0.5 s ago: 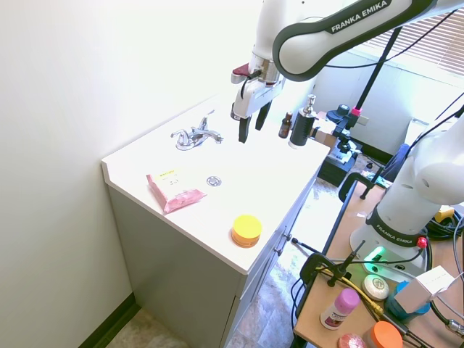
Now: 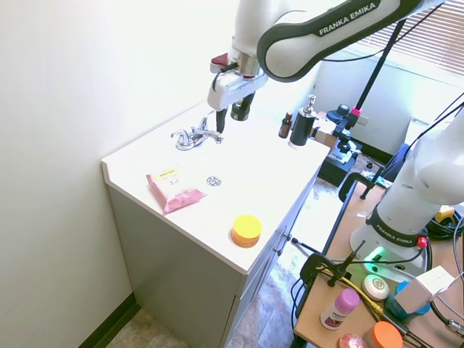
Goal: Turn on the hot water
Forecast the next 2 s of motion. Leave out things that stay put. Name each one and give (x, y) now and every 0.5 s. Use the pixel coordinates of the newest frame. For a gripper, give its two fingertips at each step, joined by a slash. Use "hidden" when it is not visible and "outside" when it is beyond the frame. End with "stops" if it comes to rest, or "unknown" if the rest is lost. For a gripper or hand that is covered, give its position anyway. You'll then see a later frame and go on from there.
robot gripper: (220, 133)/(241, 118) (181, 123)/(205, 112) (172, 130)/(195, 118) (178, 136)/(199, 123) (185, 138)/(204, 125)

